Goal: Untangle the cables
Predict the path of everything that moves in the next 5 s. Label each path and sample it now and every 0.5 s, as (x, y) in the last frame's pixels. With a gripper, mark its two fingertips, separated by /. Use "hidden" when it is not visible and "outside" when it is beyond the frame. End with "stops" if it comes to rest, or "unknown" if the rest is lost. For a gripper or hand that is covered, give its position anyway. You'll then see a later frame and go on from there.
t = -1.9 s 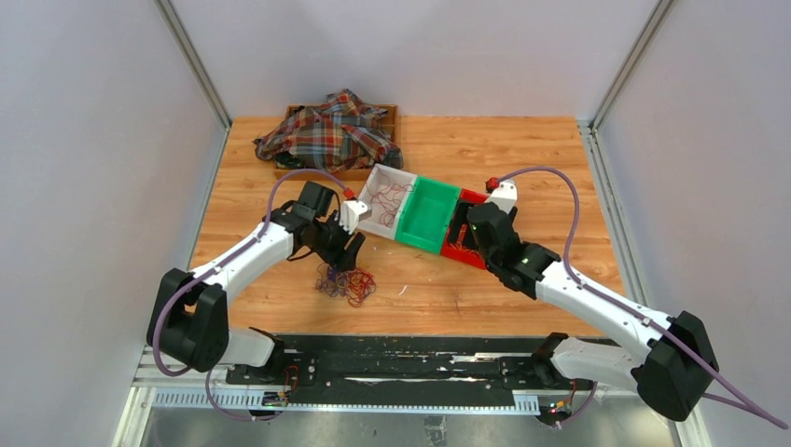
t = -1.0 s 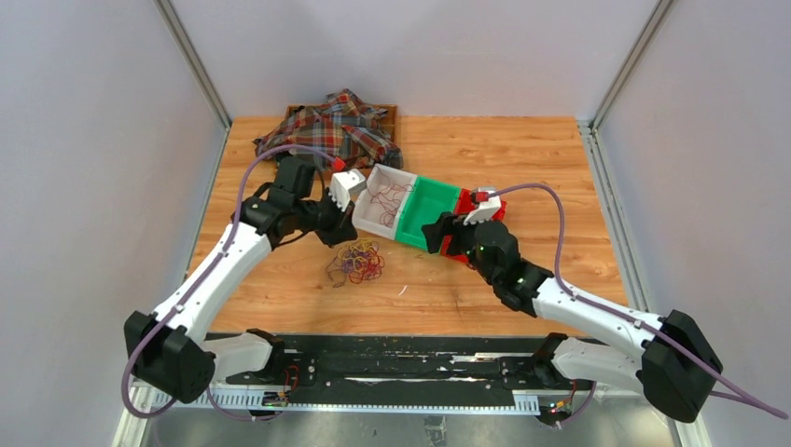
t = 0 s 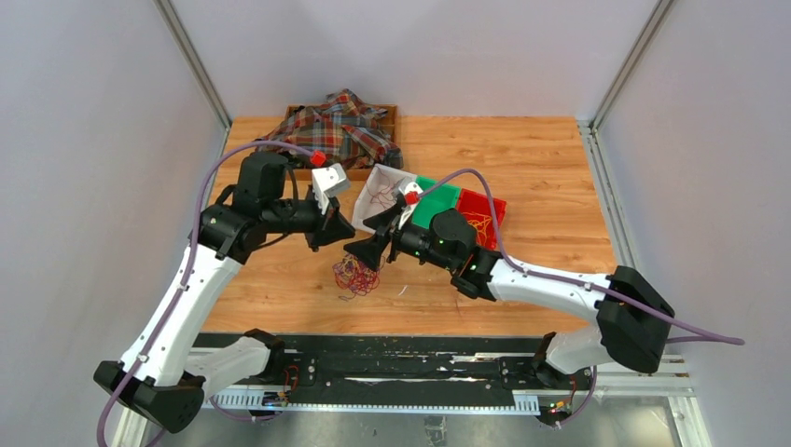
yellow cable: (355, 261) (355, 233) (351, 232) (320, 189) (317, 209) (326, 206) (329, 201) (357, 205) (409, 218) (440, 221) (457, 224)
long purple cable: (352, 275) (355, 238) (361, 229) (341, 224) (331, 235) (334, 262) (328, 276) (321, 278) stops
purple cable: (353, 279) (357, 241) (363, 237) (349, 250) (339, 254) (359, 275) (359, 285) (351, 286) stops
red cable: (358, 275) (355, 242) (363, 239) (348, 251) (324, 261) (346, 264) stops
robot's left gripper: (355, 233)/(355, 233) (358, 209)/(358, 209) (350, 184)/(350, 184) (304, 125)/(304, 125) (312, 159)/(312, 159) (315, 162)/(315, 162) (313, 150)/(313, 150) (331, 167)/(331, 167) (406, 197)/(406, 197) (469, 173)/(469, 173) (494, 170)/(494, 170)
robot's right gripper: (344, 246)/(361, 223) (345, 244)/(358, 230) (352, 262)/(365, 252) (359, 276)/(360, 275) (344, 252)/(365, 230) (330, 234)/(351, 211) (335, 235)/(338, 231) (378, 223)/(399, 212) (492, 188)/(522, 194) (528, 194)/(555, 205) (535, 195)/(562, 206)

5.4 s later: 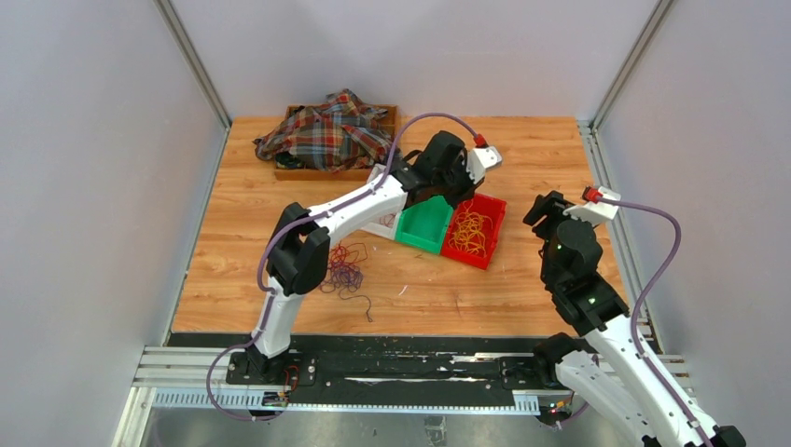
long purple cable: (321, 278) (321, 278) (321, 278) (321, 278) (321, 278) (321, 278) (321, 278) (322, 268) (323, 249) (324, 226) (322, 197)
robot's left gripper: (473, 197)/(473, 197) (478, 207)/(478, 207) (465, 200)/(477, 229) (399, 160)/(417, 191) (322, 234)/(339, 254) (308, 242)/(320, 265) (304, 268)/(307, 286) (306, 249)/(306, 249) (304, 207)/(304, 207) (313, 161)/(313, 161) (286, 90)/(286, 90)
robot's right gripper: (541, 195)/(566, 207) (545, 197)/(569, 209) (544, 195)/(568, 206) (522, 191)/(547, 200) (450, 206)/(477, 206) (408, 230)/(433, 225) (392, 242)/(416, 235) (385, 241)/(409, 233) (349, 239)/(370, 221) (312, 235)/(329, 217) (322, 253)/(332, 242)

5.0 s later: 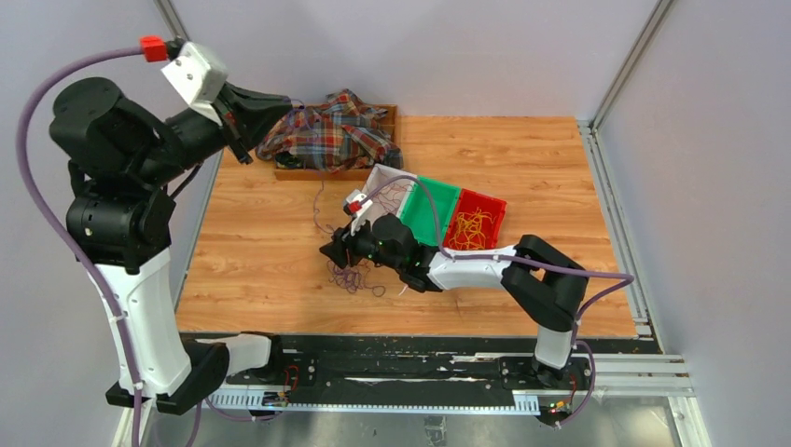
long purple cable: (325, 205) (282, 144) (227, 100) (248, 115) (307, 119) (350, 131) (381, 144) (378, 123) (396, 124) (425, 148) (433, 148)
purple cable: (353, 279) (347, 283) stops
robot's left gripper: (291, 101)/(291, 101) (211, 9)/(211, 9) outside outside (262, 1)/(262, 1) (335, 38)/(335, 38) (331, 8)/(331, 8) (349, 10)/(349, 10) (372, 23)/(372, 23) (416, 58)/(416, 58) (428, 72)/(428, 72)
robot's right gripper: (320, 250)/(330, 240) (328, 274)/(338, 263) (330, 287)/(343, 273) (333, 286)/(349, 271) (329, 239)/(350, 222) (369, 222)/(395, 209) (420, 225)/(452, 218) (461, 212)/(495, 212) (474, 208)/(510, 210) (486, 207)/(522, 210) (488, 208)/(524, 212)

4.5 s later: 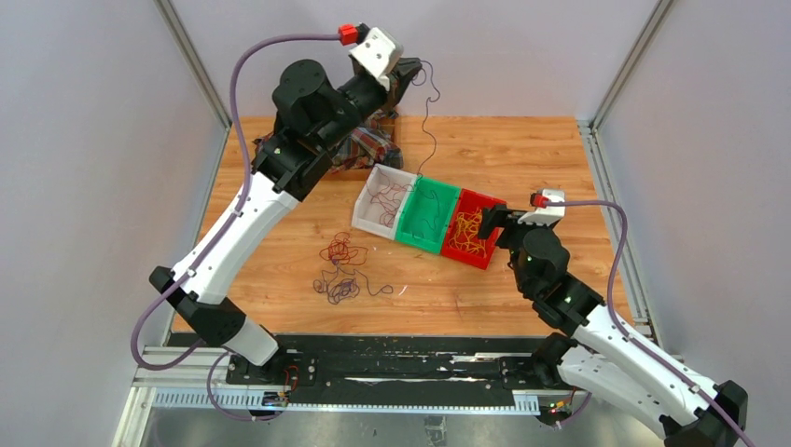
long purple cable: (428, 151) (434, 148) (431, 175) (429, 203) (428, 216) stops
robot's left gripper: (421, 62)/(421, 62) (429, 77)/(429, 77) (430, 118)/(430, 118) (440, 161)/(440, 161) (445, 183)/(445, 183) (435, 196)/(435, 196) (432, 189)/(438, 207) (411, 172)/(418, 190) (396, 187)/(399, 194) (387, 192)/(388, 193) (382, 179)/(396, 204)
robot's right gripper: (486, 207)/(523, 210) (488, 208)/(524, 213) (491, 208)/(526, 213) (495, 208)/(530, 214) (497, 208)/(532, 215) (502, 208)/(537, 216) (502, 209)/(537, 217) (500, 210)/(534, 218) stops

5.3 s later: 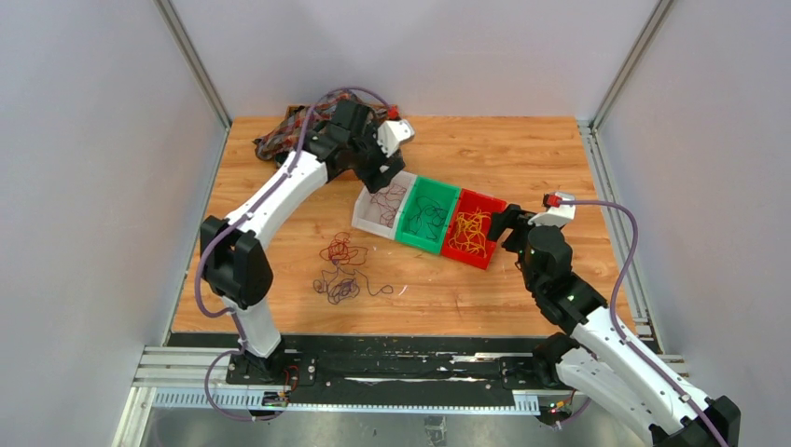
robot's left gripper: (373, 160)/(389, 184) (356, 170)/(372, 178) (366, 173)/(375, 177) (373, 173)/(374, 173) (377, 177)/(377, 177) (389, 192)/(389, 192) (372, 183)/(385, 196) (366, 160)/(386, 182) (330, 235)/(340, 252) (325, 266)/(332, 282) (321, 271)/(321, 272)
robot's right gripper: (495, 213)/(525, 220) (493, 213)/(523, 220) (493, 213)/(522, 220) (493, 213)/(522, 220) (494, 213)/(523, 220) (494, 214)/(523, 221) (495, 217)/(524, 224) (494, 217)/(523, 223) (471, 225)/(500, 228) (394, 264)/(417, 251) (355, 283)/(373, 267)

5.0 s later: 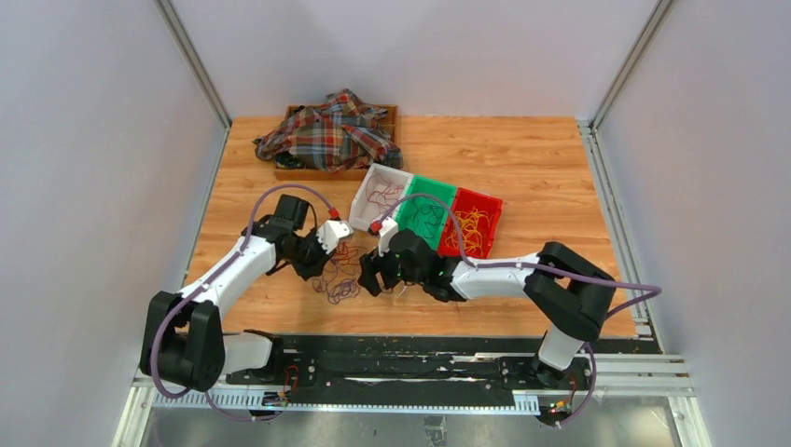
purple cable: (342, 286) (342, 288) (343, 283) (343, 279) (343, 274) (342, 269) (339, 261) (324, 227) (301, 188) (278, 150) (256, 112)
red cable: (345, 257) (341, 252) (342, 251) (342, 253) (341, 252) (340, 250) (340, 252) (349, 277) (346, 280) (342, 277) (338, 274)
robot's left gripper: (320, 271)/(322, 273) (319, 255)/(319, 256) (325, 232)/(330, 251) (334, 246)/(336, 270) (332, 237)/(334, 252) (338, 229)/(341, 255) (337, 212)/(337, 212) (324, 173)/(324, 173) (312, 151)/(312, 151) (277, 96)/(277, 96) (241, 39)/(241, 39)
robot's right gripper: (358, 282)/(377, 266) (358, 279)/(359, 278) (351, 258)/(351, 258) (347, 249)/(347, 248) (351, 246)/(352, 246) (357, 242)/(357, 242) (360, 248)/(371, 228) (348, 239)/(368, 212) (329, 246)/(341, 230) (330, 267)/(342, 254) (325, 280)/(343, 259)

